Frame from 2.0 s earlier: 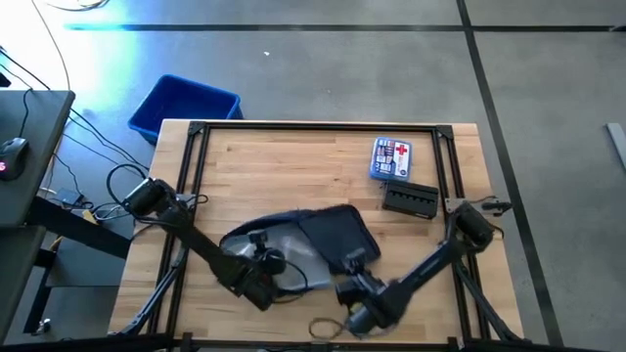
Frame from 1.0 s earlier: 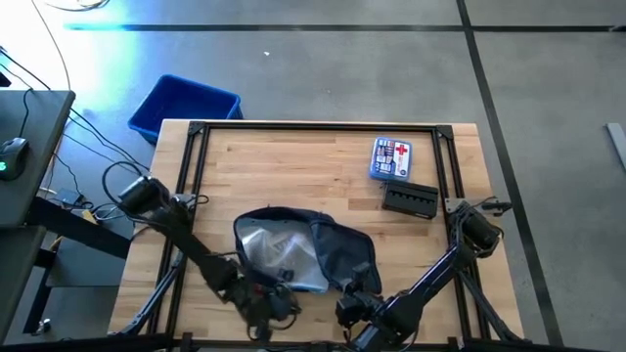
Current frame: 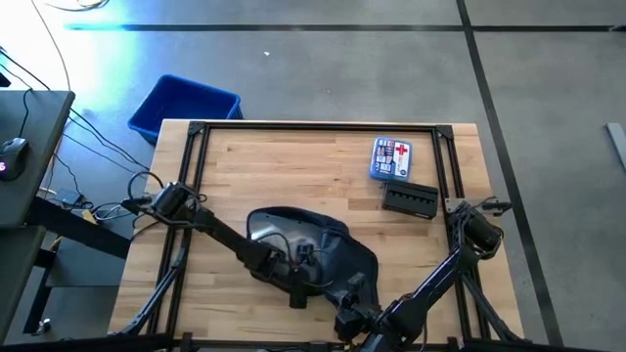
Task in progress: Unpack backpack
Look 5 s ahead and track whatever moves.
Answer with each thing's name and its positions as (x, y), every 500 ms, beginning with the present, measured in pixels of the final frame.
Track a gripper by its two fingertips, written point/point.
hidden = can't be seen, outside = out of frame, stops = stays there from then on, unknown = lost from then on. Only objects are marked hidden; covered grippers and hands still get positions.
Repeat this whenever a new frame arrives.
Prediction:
navy zippered bag: (312, 252) (314, 252) (314, 252) (312, 249) (304, 239) (292, 213) (286, 214) stops
black rectangular box: (410, 199) (410, 199) (410, 199) (410, 199) (410, 199) (410, 199) (410, 199) (410, 199) (410, 200) (394, 222) (360, 255)
robot's left gripper: (321, 281)/(321, 281) (287, 252)/(287, 252) (274, 255)/(274, 255) (278, 233)/(278, 233) (267, 249)/(267, 249) (272, 244)/(272, 244) (271, 244)/(271, 244) (281, 251)/(281, 251) (303, 281)/(303, 281) (318, 292)/(318, 292) (323, 286)/(323, 286)
robot's right gripper: (325, 292)/(325, 292) (329, 287)/(329, 287) (329, 287)/(329, 287) (326, 278)/(326, 278) (319, 229)/(319, 229) (308, 182)/(309, 179) (339, 201)/(341, 189) (405, 180)/(407, 178) (425, 183)/(426, 183) (412, 206)/(412, 206) (360, 232)/(360, 232)

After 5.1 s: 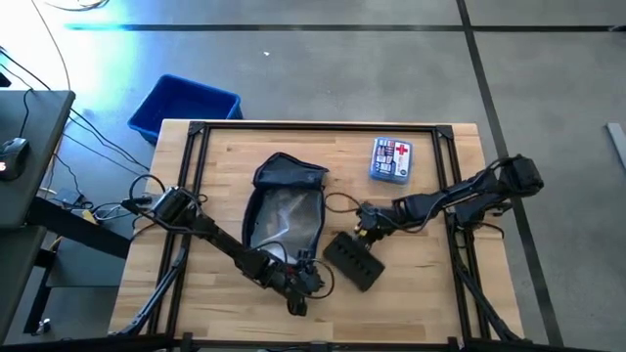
navy zippered bag: (285, 213) (285, 213) (284, 208) (284, 206) (283, 205) (283, 205) (283, 205) (283, 198) (283, 184) stops
black rectangular box: (353, 261) (348, 267) (349, 265) (349, 268) (352, 267) (343, 262) (292, 235) (283, 195) (288, 174) (286, 167) (286, 168)
robot's left gripper: (324, 284)/(324, 284) (323, 285)/(323, 285) (328, 272)/(328, 272) (330, 265)/(330, 265) (331, 267)/(331, 267) (298, 301)/(298, 301) (244, 325)/(244, 325) (228, 330)/(228, 330) (229, 328)/(229, 328) (232, 329)/(232, 329) (242, 331)/(242, 331)
robot's right gripper: (355, 238)/(355, 238) (368, 250)/(370, 247) (360, 268)/(367, 261) (343, 274)/(349, 267) (343, 268)/(346, 264) (343, 264)/(346, 256) (274, 239)/(275, 227) (280, 199)/(278, 190) (286, 177)/(286, 169) (282, 176)/(283, 161) (283, 186)/(284, 171)

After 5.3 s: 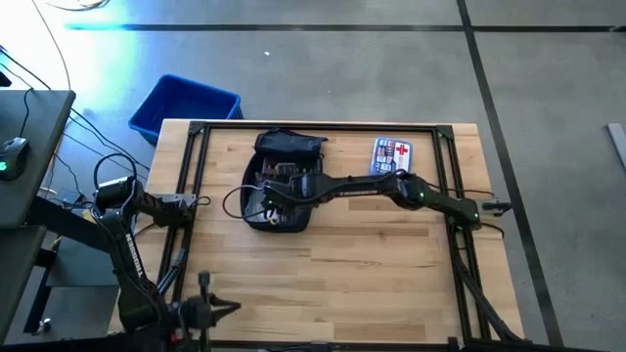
navy zippered bag: (283, 180) (284, 176) (289, 161) (290, 198) (288, 228) (288, 231) (292, 211) stops
black rectangular box: (286, 168) (287, 164) (292, 150) (292, 184) (290, 212) (290, 215) (296, 196) stops
blue first aid kit: (390, 160) (390, 160) (390, 160) (390, 160) (390, 160) (390, 160) (390, 160) (390, 160) (390, 160) (385, 181) (362, 235)
robot's left gripper: (242, 306)/(242, 306) (243, 285)/(243, 285) (244, 284)/(244, 284) (252, 279)/(252, 280) (251, 286)/(251, 287) (251, 288)/(251, 289) (250, 290)/(250, 291) (250, 292)/(250, 294) (263, 290)/(263, 291) (313, 261)/(313, 262) (336, 272)/(336, 272)
robot's right gripper: (278, 199)/(278, 184) (279, 186)/(280, 179) (283, 166)/(285, 162) (285, 224)/(285, 220) (279, 256)/(279, 251) (280, 226)/(280, 222) (278, 223)/(279, 219) (334, 225)/(334, 221) (388, 168)/(391, 165) (382, 197)/(384, 195) (382, 241)/(383, 240)

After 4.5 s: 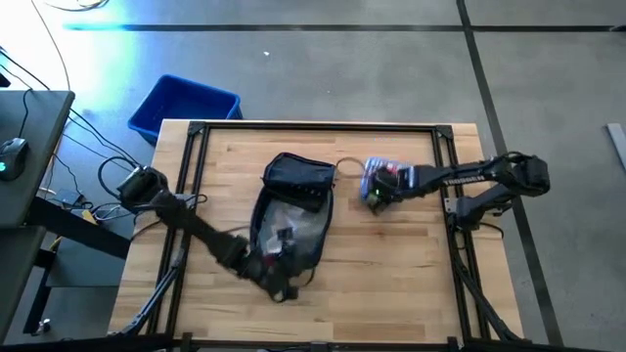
blue first aid kit: (385, 181) (362, 235) (357, 240) (356, 241) (356, 242) (354, 241) (352, 241) (353, 241) (342, 235) (286, 226) (276, 229)
robot's left gripper: (313, 261)/(313, 262) (336, 272)/(336, 272) (338, 260)/(338, 260) (336, 260)/(336, 260) (334, 261)/(334, 261) (336, 254)/(336, 254) (335, 255)/(335, 255) (336, 253)/(336, 253) (322, 281)/(322, 281) (255, 309)/(255, 309) (247, 306)/(247, 306)
robot's right gripper: (382, 197)/(384, 195) (382, 241)/(383, 240) (382, 249)/(393, 240) (380, 250)/(392, 242) (380, 250)/(393, 244) (371, 245)/(382, 242) (357, 246)/(366, 243) (358, 254)/(362, 252) (349, 249)/(351, 245) (294, 239)/(296, 234) (294, 241)/(295, 238)

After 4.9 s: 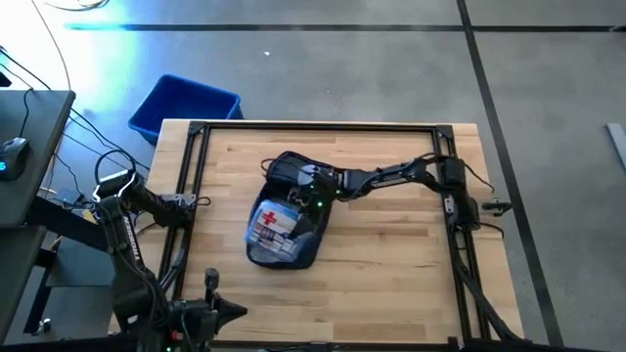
navy zippered bag: (291, 210) (293, 214) (294, 215) (295, 215) (310, 220) (313, 214) (316, 211) (315, 209) (316, 219) (326, 248) (325, 250)
black rectangular box: hidden hidden hidden (296, 199) (306, 204) (308, 199) (310, 195) (309, 194) (312, 203) (324, 229) (323, 231)
blue first aid kit: (275, 229) (283, 232) (284, 226) (288, 225) (310, 229) (311, 225) (311, 222) (309, 222) (311, 232) (316, 260) (315, 262)
robot's left gripper: (248, 311)/(248, 311) (250, 290)/(250, 290) (258, 264)/(258, 264) (265, 216)/(265, 216) (303, 231)/(303, 231) (304, 228)/(304, 228) (298, 227)/(298, 227) (289, 228)/(289, 228) (273, 233)/(273, 233) (269, 237)/(269, 237) (272, 212)/(272, 212)
robot's right gripper: (289, 239)/(290, 235) (302, 246)/(305, 241) (311, 225)/(318, 213) (303, 248)/(307, 228) (315, 273)/(321, 250) (320, 253)/(329, 233) (321, 216)/(333, 202) (322, 217)/(334, 201) (347, 253)/(354, 234) (337, 289)/(339, 267) (375, 206)/(384, 198)

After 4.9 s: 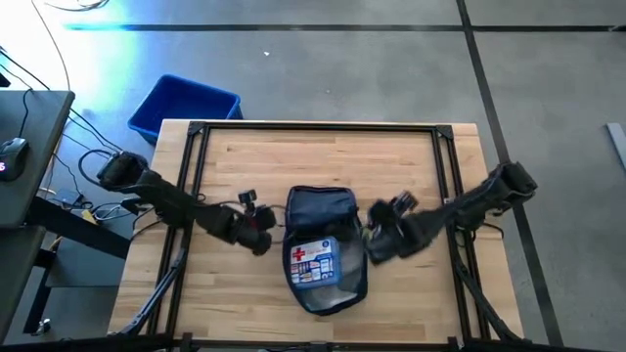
navy zippered bag: (325, 250) (325, 250) (325, 250) (327, 256) (328, 257) (328, 250) (327, 222) (324, 189) (324, 189) (330, 190) (328, 199)
blue first aid kit: (315, 262) (315, 262) (315, 262) hidden (315, 262) (315, 256) (319, 231) (325, 200) (325, 200) hidden (332, 212)
robot's left gripper: (271, 213)/(271, 213) (293, 211)/(293, 211) (298, 189)/(298, 189) (295, 230)/(295, 230) (280, 254)/(280, 254) (286, 196)/(286, 196) (286, 218)/(286, 218) (278, 224)/(278, 224) (277, 200)/(272, 210) (284, 187)/(281, 197) (289, 225)/(289, 225)
robot's right gripper: (368, 217)/(380, 205) (354, 193)/(355, 193) (326, 192)/(326, 192) (330, 240)/(330, 240) (348, 287)/(348, 287) (333, 334)/(333, 334) (350, 261)/(350, 261) (354, 260)/(354, 260) (318, 283)/(318, 283) (316, 282)/(316, 282) (312, 278)/(312, 278)

